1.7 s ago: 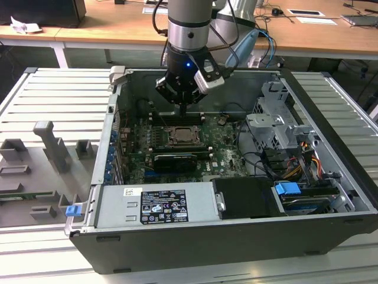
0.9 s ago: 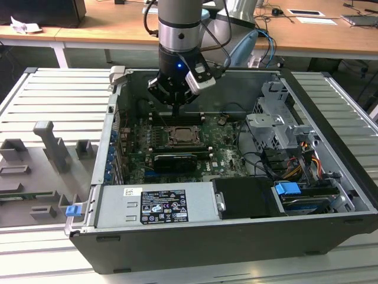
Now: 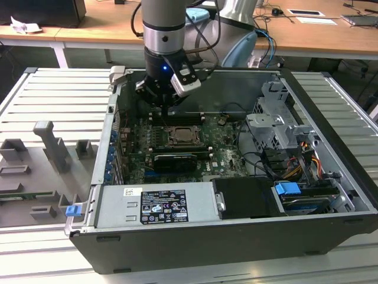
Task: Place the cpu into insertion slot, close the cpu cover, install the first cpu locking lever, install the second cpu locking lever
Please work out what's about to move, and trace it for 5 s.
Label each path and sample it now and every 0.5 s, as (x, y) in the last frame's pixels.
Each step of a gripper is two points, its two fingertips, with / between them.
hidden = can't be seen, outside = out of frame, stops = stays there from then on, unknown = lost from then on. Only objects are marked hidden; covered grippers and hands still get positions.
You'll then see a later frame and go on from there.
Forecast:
first metal CPU locking lever: (161, 118) (161, 118) (161, 118) (161, 118) (162, 118) (162, 118) (164, 117) (169, 117) (179, 121) stops
gripper: (164, 120)/(164, 120) (157, 121)/(156, 121) (150, 119)/(150, 119) (150, 118)/(150, 118) (151, 118)/(151, 118) (152, 117)/(152, 117) (156, 117)/(156, 117) (162, 117)/(161, 117) (170, 117)/(169, 117) (178, 117)/(177, 117) (178, 117)/(177, 117)

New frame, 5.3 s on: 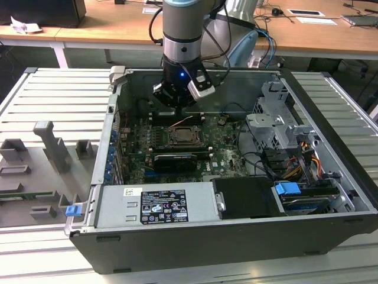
gripper: (178, 119)/(177, 119) (179, 119)/(179, 119) (179, 119)/(179, 119) (180, 121)/(180, 121) (181, 121)/(181, 121) (183, 121)/(182, 121) (185, 123)/(184, 123) (186, 124)/(186, 124) (188, 125)/(187, 125) stops

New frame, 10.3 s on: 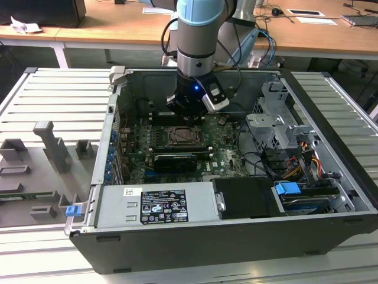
gripper: (190, 127)/(190, 127) (190, 129)/(190, 129) (190, 130)/(190, 130) (191, 126)/(191, 126) (191, 125)/(191, 125) (191, 128)/(191, 128) (192, 130)/(192, 130) (192, 129)/(192, 129) (192, 131)/(192, 131) (193, 135)/(193, 135) (192, 138)/(192, 138)

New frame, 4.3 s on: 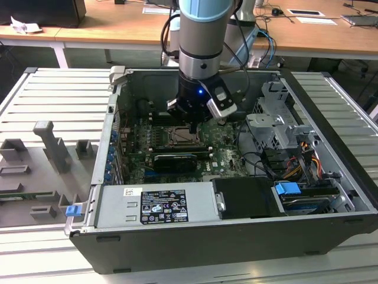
second metal CPU locking lever: (185, 138) (185, 138) (185, 138) (184, 140) (184, 141) (183, 143) (183, 145) stops
gripper: (193, 134)/(193, 134) (193, 137)/(192, 137) (192, 140)/(192, 140) (185, 141)/(185, 141) (177, 143)/(177, 143) (174, 145)/(174, 145) (174, 149)/(174, 149) (173, 150)/(172, 150) (171, 149)/(170, 149) stops

